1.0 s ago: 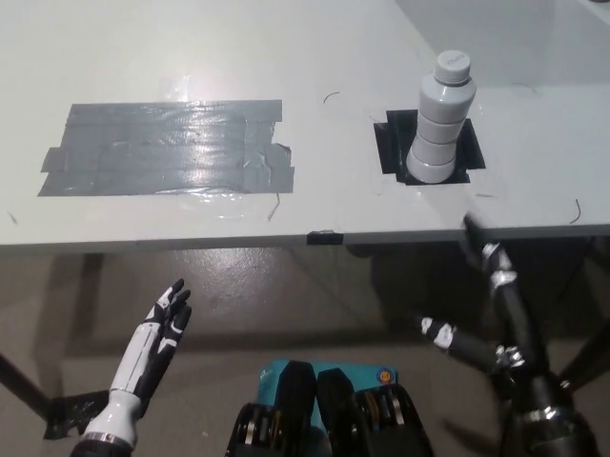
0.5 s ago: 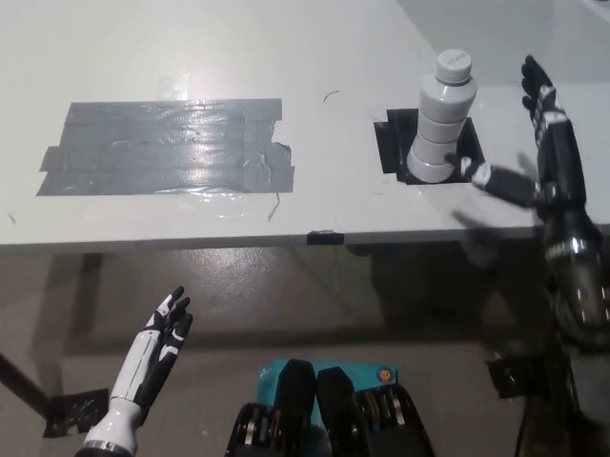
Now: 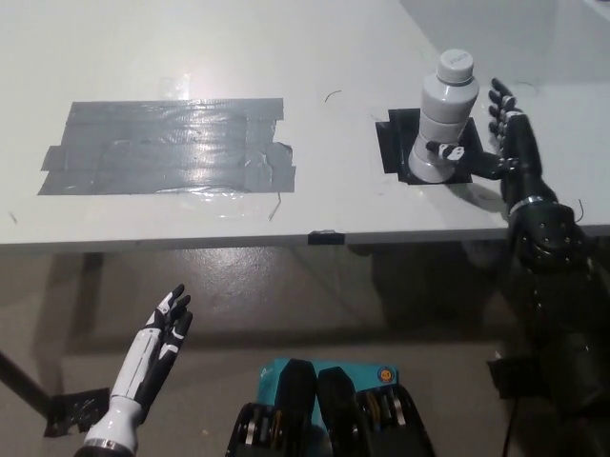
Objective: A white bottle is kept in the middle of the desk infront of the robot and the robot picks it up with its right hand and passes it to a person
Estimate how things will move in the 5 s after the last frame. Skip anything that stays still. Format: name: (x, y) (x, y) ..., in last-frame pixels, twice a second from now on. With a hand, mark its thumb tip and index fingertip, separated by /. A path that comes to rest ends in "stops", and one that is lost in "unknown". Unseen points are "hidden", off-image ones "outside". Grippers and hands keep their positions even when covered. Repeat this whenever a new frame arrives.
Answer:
white bottle: (442, 119) (442, 119) (459, 109) (456, 101) (383, 64) (352, 55) (321, 46) hidden hidden hidden hidden
left robot hand: (190, 313)/(182, 285) (192, 308)/(183, 281) (198, 309)/(184, 279) (194, 297)/(183, 268) (195, 298)/(183, 269) (198, 300)/(184, 268) (197, 299)/(184, 269) (203, 302)/(183, 270) (201, 303)/(184, 273) (205, 291)/(187, 261) (208, 296)/(187, 265)
right robot hand: (427, 146)/(494, 80) (408, 144)/(471, 105) (427, 129)/(478, 112) (423, 120)/(479, 103) (357, 89)/(408, 64) (332, 87)/(378, 60) (295, 102)/(350, 53) (286, 89)/(334, 10) (356, 181)/(408, 93) (437, 272)/(477, 186) (431, 309)/(475, 242)
human hand: outside outside outside outside (375, 7)/(327, 21) (358, 14)/(327, 21) outside outside outside outside outside

